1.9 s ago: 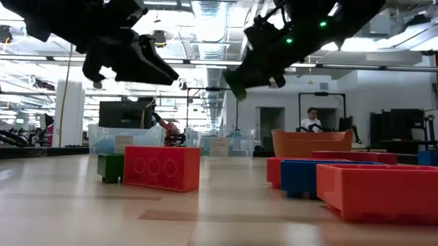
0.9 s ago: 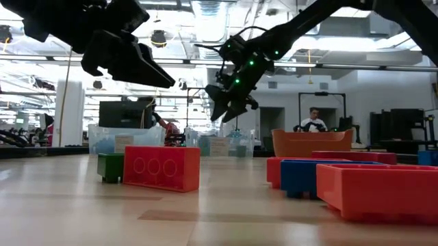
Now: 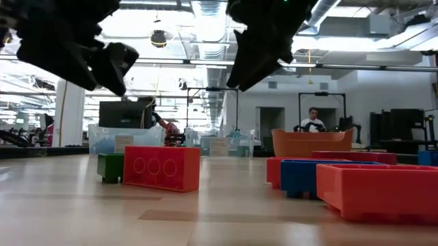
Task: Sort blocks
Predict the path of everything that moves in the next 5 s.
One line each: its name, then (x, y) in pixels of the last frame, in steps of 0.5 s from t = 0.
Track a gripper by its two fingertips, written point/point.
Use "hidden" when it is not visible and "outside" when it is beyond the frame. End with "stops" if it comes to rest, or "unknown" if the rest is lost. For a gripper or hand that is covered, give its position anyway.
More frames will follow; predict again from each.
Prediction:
small green block: (114, 168) (114, 168) (114, 168) (117, 163) (145, 138) (207, 120) (205, 112) (204, 123) (204, 138) (204, 142) (204, 142)
robot's left gripper: (125, 94)/(99, 89) (136, 135)/(92, 141) (139, 160)/(86, 167) (137, 166)/(105, 171) (156, 129)/(140, 133) (206, 117)/(205, 120) (206, 101)/(208, 103) (204, 123)/(206, 125) (195, 131)/(196, 133) (207, 108)/(203, 109) (166, 132)/(133, 132)
robot's right gripper: (231, 87)/(242, 90) (234, 65)/(248, 66) (240, 54)/(254, 56) (240, 56)/(254, 58) (247, 62)/(261, 62) (278, 75)/(291, 72) (290, 75)/(302, 72) (283, 73)/(295, 70) (284, 73)/(296, 70) (285, 74)/(297, 71) (306, 71)/(319, 67)

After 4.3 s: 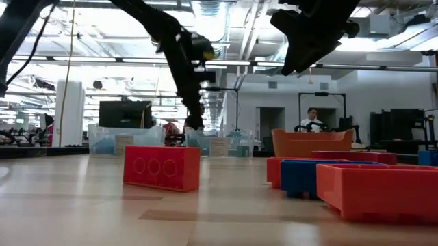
red block: (162, 168) (162, 168) (162, 168) (162, 168) (162, 168) (160, 157) (5, 36) hidden hidden hidden hidden
robot's left gripper: (198, 119)/(199, 121) (191, 118)/(172, 117) (171, 118)/(129, 115) (187, 110)/(139, 99) (195, 157)/(147, 163) (172, 165)/(159, 169) (14, 57)/outside outside outside (41, 60)/outside (154, 113)/(130, 117)
robot's right gripper: (284, 74)/(296, 71) (296, 74)/(308, 70) (306, 72)/(319, 67) (304, 72)/(317, 67) (304, 72)/(317, 68) (303, 72)/(316, 68) (303, 71)/(316, 67) (299, 72)/(312, 69) (290, 74)/(303, 70) (276, 71)/(288, 69) (307, 68)/(316, 71)

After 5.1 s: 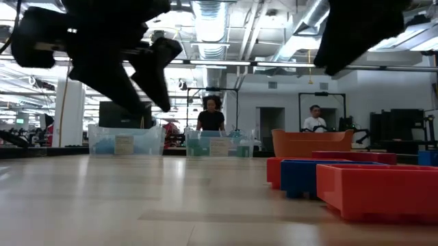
red block: (308, 173) (308, 173) (308, 173) (301, 157) (274, 171) stops
red block: (383, 193) (383, 193) (383, 193) (393, 197) stops
dark red block: (354, 164) (354, 164) (354, 164) (360, 164) (350, 148) (317, 102) (307, 123) hidden hidden hidden hidden
robot's left gripper: (167, 111)/(145, 116) (166, 130)/(145, 139) (164, 114)/(149, 119) (159, 115)/(145, 120) (157, 118)/(143, 123) stops
robot's right gripper: (313, 70)/(324, 77) (333, 126)/(346, 131) (353, 156)/(365, 156) (346, 168)/(353, 166) (347, 147)/(349, 146) (314, 99)/(316, 99) (309, 124)/(310, 123) (308, 128)/(313, 125) (330, 98)/(330, 96) (433, 143)/(416, 138) outside

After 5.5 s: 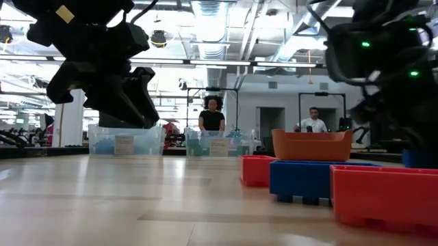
blue block: (422, 160) (282, 125) (224, 59) (211, 19) (210, 21) (209, 23) (204, 26) (182, 49) (152, 98) (135, 123) hidden
robot's left gripper: (158, 119)/(145, 124) (160, 114)/(147, 116) (183, 82)/(174, 80) (202, 49)/(192, 38) (222, 39)/(219, 27) (233, 38)/(231, 28) (232, 37)/(231, 33) (189, 81)/(188, 80) (145, 106)/(148, 108) (120, 132)/(124, 134) (127, 118)/(133, 121)
robot's right gripper: outside/(437, 170) (271, 128)/(273, 130) (212, 43)/(215, 49) (207, 9)/(208, 17) (206, 7)/(208, 14) (207, 14)/(209, 21) (207, 12)/(210, 23) (241, 35)/(250, 43) (261, 72)/(272, 77) stops

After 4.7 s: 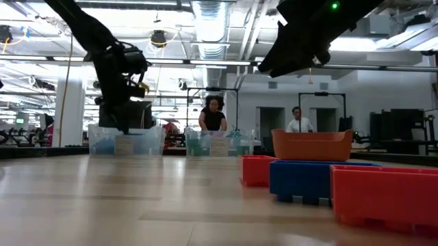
dark blue block: hidden hidden hidden hidden hidden hidden (367, 130) (290, 66) (218, 16) (204, 7) (203, 8)
robot's left gripper: (121, 129)/(125, 132) (146, 115)/(149, 117) (171, 99)/(165, 104) (173, 103)/(165, 108) (165, 122)/(155, 128) (166, 122)/(157, 127) (169, 120)/(160, 126) (198, 91)/(188, 90) (213, 55)/(202, 51) (224, 27)/(217, 17) (222, 24)/(220, 21)
robot's right gripper: (260, 70)/(271, 75) (261, 69)/(271, 78) (320, 116)/(324, 122) (412, 128)/(397, 129) outside outside outside (268, 53)/(270, 55) (206, 20)/(210, 22) (197, 5)/(202, 7) (196, 3)/(205, 7)

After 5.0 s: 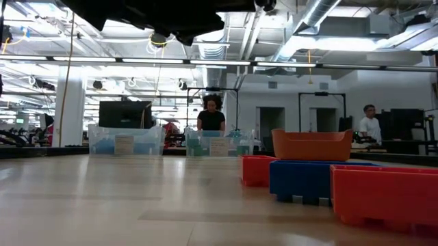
dark blue block: (203, 8) (173, 67) (154, 98) (134, 129) hidden hidden hidden hidden hidden hidden hidden
red block: hidden hidden hidden hidden hidden hidden hidden hidden hidden (404, 153) (329, 134)
robot's left gripper: (222, 24)/(220, 21) (184, 78)/(183, 78) (139, 114)/(141, 115) (127, 131)/(131, 134) (148, 92)/(151, 94) (159, 80)/(157, 80) (161, 77)/(158, 77) (160, 78)/(157, 78) (159, 78)/(156, 78) (160, 78)/(157, 78) (158, 89)/(153, 90)
robot's right gripper: (196, 3)/(205, 7) (236, 9)/(250, 15) (261, 54)/(273, 59) (268, 55)/(279, 60) (327, 100)/(335, 111) outside outside outside outside (410, 159)/(418, 157) (325, 140)/(332, 139)

